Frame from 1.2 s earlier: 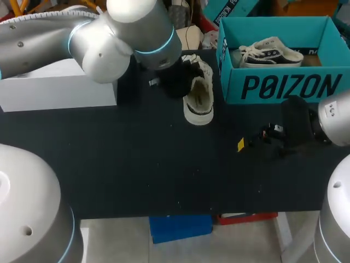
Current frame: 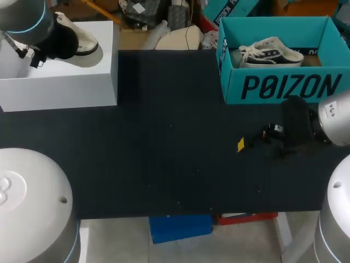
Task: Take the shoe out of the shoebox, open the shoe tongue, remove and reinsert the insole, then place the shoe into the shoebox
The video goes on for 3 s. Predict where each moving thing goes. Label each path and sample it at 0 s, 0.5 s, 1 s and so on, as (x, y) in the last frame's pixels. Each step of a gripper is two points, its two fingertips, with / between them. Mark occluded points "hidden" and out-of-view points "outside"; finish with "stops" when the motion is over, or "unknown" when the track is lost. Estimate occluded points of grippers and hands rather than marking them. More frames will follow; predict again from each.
black and white sneaker: (65, 41) (44, 40) (44, 50) (48, 57) (51, 61) (54, 68) (56, 77)
robot's left gripper: (57, 52)/(57, 53) (40, 53)/(40, 54) (44, 59)/(43, 60) (48, 65)/(48, 66) (51, 70)/(51, 71) (51, 71)/(51, 72) (52, 66)/(51, 76)

